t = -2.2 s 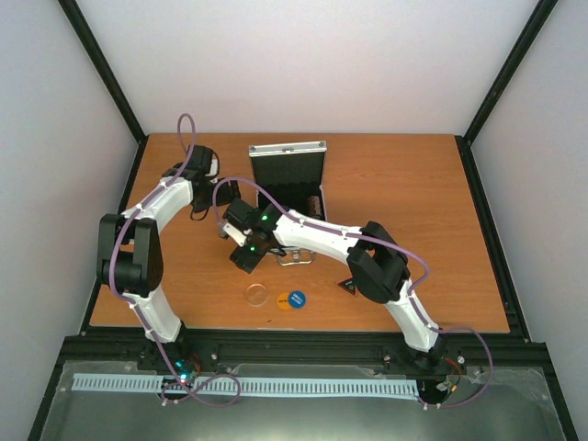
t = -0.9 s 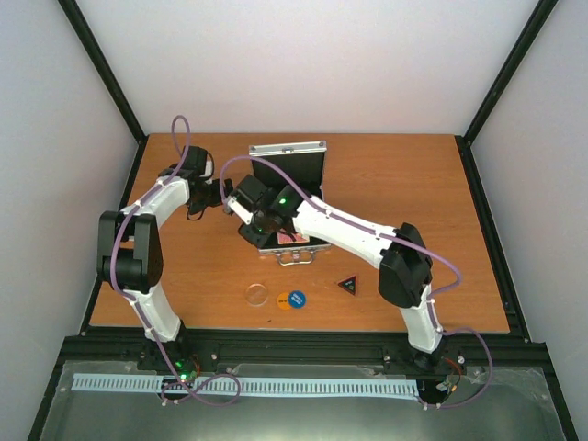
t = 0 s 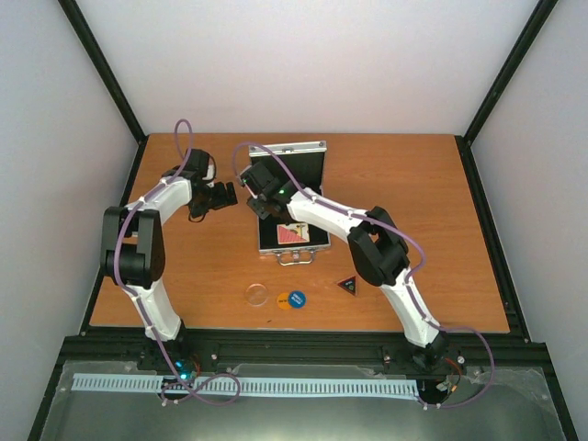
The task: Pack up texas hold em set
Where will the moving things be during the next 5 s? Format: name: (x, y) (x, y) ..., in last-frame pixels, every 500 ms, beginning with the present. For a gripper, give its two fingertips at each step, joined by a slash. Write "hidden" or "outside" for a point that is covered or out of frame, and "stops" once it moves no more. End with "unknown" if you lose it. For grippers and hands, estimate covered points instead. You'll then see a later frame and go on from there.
robot's right gripper: (259, 200)/(268, 192) (257, 200)/(265, 192) (258, 202)/(268, 195) (256, 218)/(274, 203) (248, 210)/(269, 194) (266, 224)/(285, 207) (266, 231)/(285, 215) (268, 223)/(288, 209) (266, 220)/(287, 207) (279, 214)/(309, 198) (320, 266)/(350, 253)

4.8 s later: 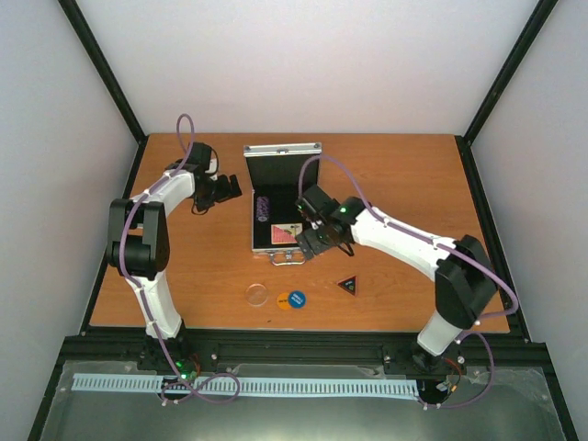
black triangular all-in marker: (348, 285) (348, 285) (348, 285) (348, 285) (349, 282) (341, 267) (321, 246) (300, 225) (283, 209) (278, 207) (277, 207)
robot's right gripper: (307, 247)/(338, 231) (330, 284)/(361, 274) (333, 287)/(363, 279) (334, 286)/(362, 279) (338, 284)/(359, 279) (331, 265)/(353, 260) (307, 231)/(328, 226) (281, 214)/(301, 209) (269, 206)/(288, 202) (264, 202)/(284, 200) (266, 204)/(295, 200)

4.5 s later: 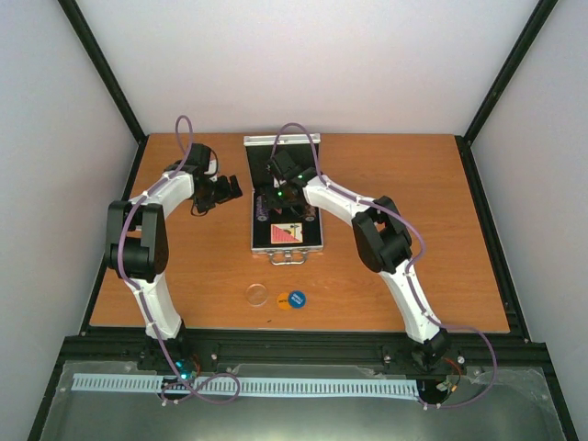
robot's right gripper: (264, 202)/(284, 200) (266, 204)/(295, 201) (258, 200)/(286, 197) (242, 198)/(268, 195) (246, 200)/(273, 196) (255, 202)/(282, 197) (247, 205)/(273, 201) (239, 205)/(264, 200) (252, 209)/(278, 203) (254, 211)/(280, 202) (257, 219)/(283, 206)

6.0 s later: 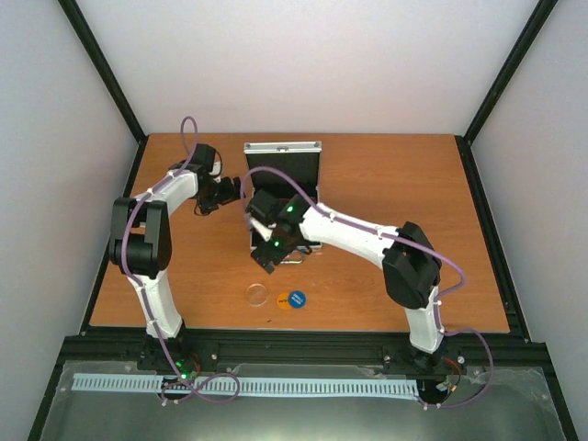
clear round dealer button: (256, 295) (256, 295) (256, 295) (256, 295) hidden hidden hidden hidden hidden (290, 205) (290, 206)
robot's left gripper: (219, 208)/(245, 197) (214, 194)/(241, 183) (212, 193)/(239, 182) (211, 194)/(239, 183) (211, 194)/(239, 183) (211, 198)/(239, 187) (211, 199)/(239, 188) (212, 202)/(240, 191) (213, 205)/(241, 195) stops
robot's right gripper: (264, 266)/(288, 243) (254, 294)/(275, 267) (249, 308)/(267, 280) (255, 306)/(268, 284) (259, 301)/(269, 283) (261, 268)/(273, 251) (270, 215)/(286, 203) (276, 208)/(292, 198) (281, 210)/(297, 200) (278, 210)/(304, 195) (267, 205)/(293, 192)

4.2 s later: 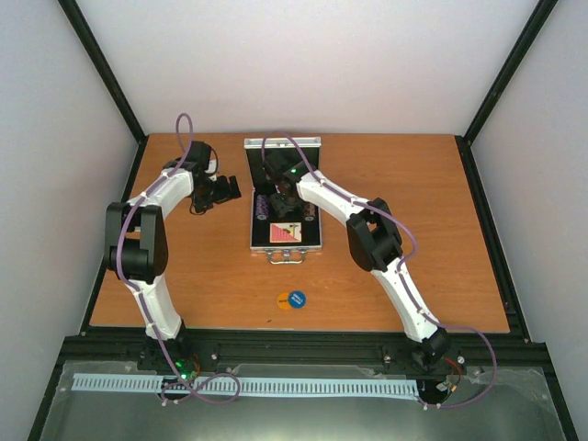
robot's right gripper: (282, 209)/(300, 199) (277, 209)/(303, 195) (260, 209)/(285, 197) (259, 220)/(282, 210) (260, 221)/(283, 210) (266, 231)/(290, 216) (292, 289)/(314, 267) (288, 301)/(309, 280) (293, 309)/(311, 289) (293, 306)/(308, 290) (297, 303)/(309, 291)

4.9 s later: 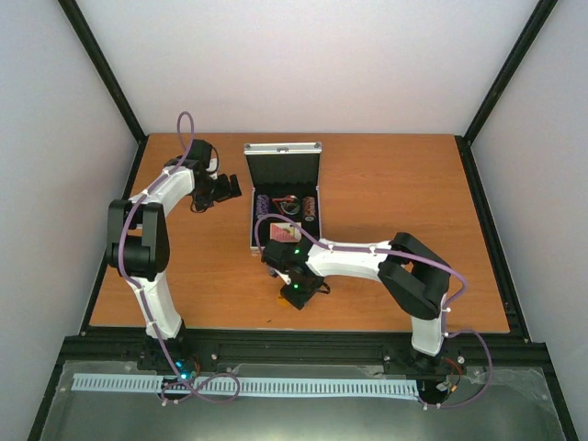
robot's right gripper: (297, 303)/(308, 291) (292, 285)/(303, 273) (285, 236)/(297, 226) (282, 224)/(294, 215) (280, 224)/(293, 215) (278, 217)/(291, 209) (272, 216)/(295, 202) (276, 218)/(305, 204) (272, 292)/(294, 271) (275, 304)/(295, 284) (275, 305)/(292, 288)

